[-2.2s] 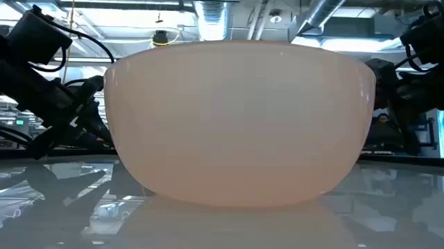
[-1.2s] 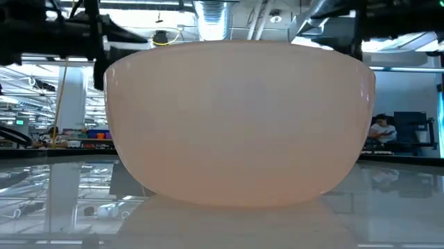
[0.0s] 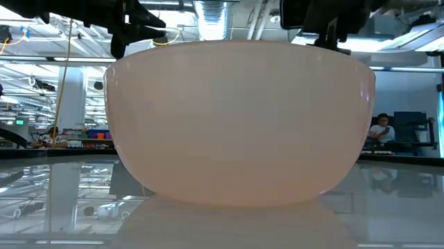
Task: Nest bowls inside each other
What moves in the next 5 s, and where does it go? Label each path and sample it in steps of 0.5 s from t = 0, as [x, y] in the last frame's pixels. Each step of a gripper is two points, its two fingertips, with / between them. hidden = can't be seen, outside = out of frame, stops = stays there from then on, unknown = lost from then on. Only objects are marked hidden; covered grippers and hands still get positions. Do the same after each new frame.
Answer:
peach bowl: [240, 123] [241, 82] [243, 41] [216, 17] [223, 43] [230, 68] [232, 100] [234, 132] stops
robot's left gripper: [164, 32]/[166, 25] [164, 31]/[166, 23] [165, 30]/[166, 22] [165, 30]/[166, 21] [163, 24]/[164, 15] stops
robot's right gripper: [303, 32]/[303, 74] [279, 96]/[289, 133] [253, 117]/[258, 133] [206, 59]/[207, 65] [227, 60]/[228, 62] [244, 84]/[245, 85] [239, 110]/[240, 111] [245, 124]/[247, 124] [241, 100]/[252, 103] [291, 95]/[300, 96] [321, 129]/[329, 128]

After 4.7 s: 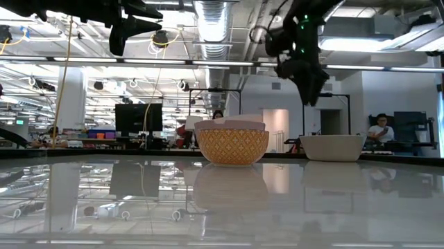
off-white bowl: [333, 148] [330, 141] [327, 134] [287, 94] [248, 89] [236, 103] [235, 111] [234, 119] stops
robot's right gripper: [306, 107]/[314, 108] [327, 142]/[336, 140] [325, 141]/[326, 142] [278, 61]/[279, 63] [244, 77]/[245, 78] [228, 93]/[228, 94] [237, 120]/[237, 120] [235, 110]/[237, 111] [220, 34]/[222, 50] [226, 61]/[227, 80] [237, 117]/[241, 131]

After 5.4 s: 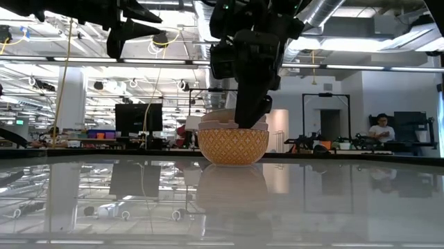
yellow patterned bowl: [233, 147] [237, 147] [221, 105] [227, 82] [234, 109] hidden hidden hidden hidden hidden hidden
robot's left gripper: [160, 29]/[161, 20] [160, 29]/[161, 20] [159, 26]/[160, 18] [159, 27]/[160, 18] [158, 35]/[159, 26] [84, 74]/[81, 62] outside outside outside [182, 64]/[182, 64] [233, 74]/[233, 74]
robot's right gripper: [238, 122]/[241, 134] [239, 152]/[240, 156] [215, 96]/[216, 99] [216, 48]/[217, 50] [229, 100]/[230, 101] [226, 112]/[227, 113] [232, 116]/[234, 118] [224, 60]/[229, 71] outside outside outside

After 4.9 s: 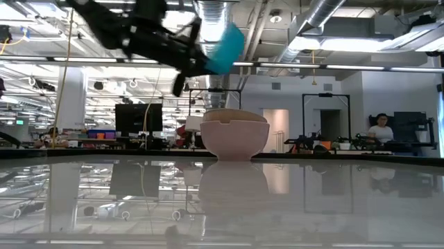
small teal bowl: [225, 49] [248, 87] [245, 117] [239, 117] [233, 117] [229, 118] [229, 118] [229, 118] hidden hidden hidden
robot's left gripper: [222, 69]/[222, 69] [244, 99]/[244, 99] [231, 128]/[231, 128] [220, 130]/[220, 130] [224, 111]/[234, 107] [242, 94]/[250, 89] [241, 100]/[241, 100] [230, 111]/[230, 111] [242, 96]/[242, 96] [247, 92]/[247, 92] [230, 109]/[230, 109]

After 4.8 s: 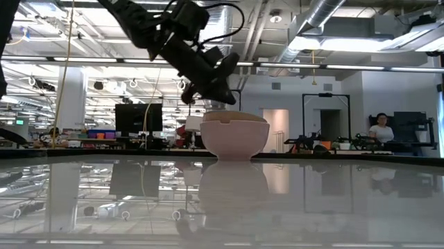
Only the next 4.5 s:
robot's left gripper: [235, 100]/[235, 100] [231, 102]/[231, 102] [200, 19]/[200, 19] [162, 4]/[162, 4] [137, 18]/[137, 18] [122, 49]/[122, 49] [117, 74]/[117, 74] [116, 80]/[116, 80] [115, 98]/[115, 98] [115, 102]/[115, 102]
robot's right gripper: outside outside outside outside outside/[367, 0] [365, 9]/[359, 30] [363, 26]/[357, 46] [361, 53]/[357, 72] [358, 66]/[354, 81] [358, 67]/[354, 81]

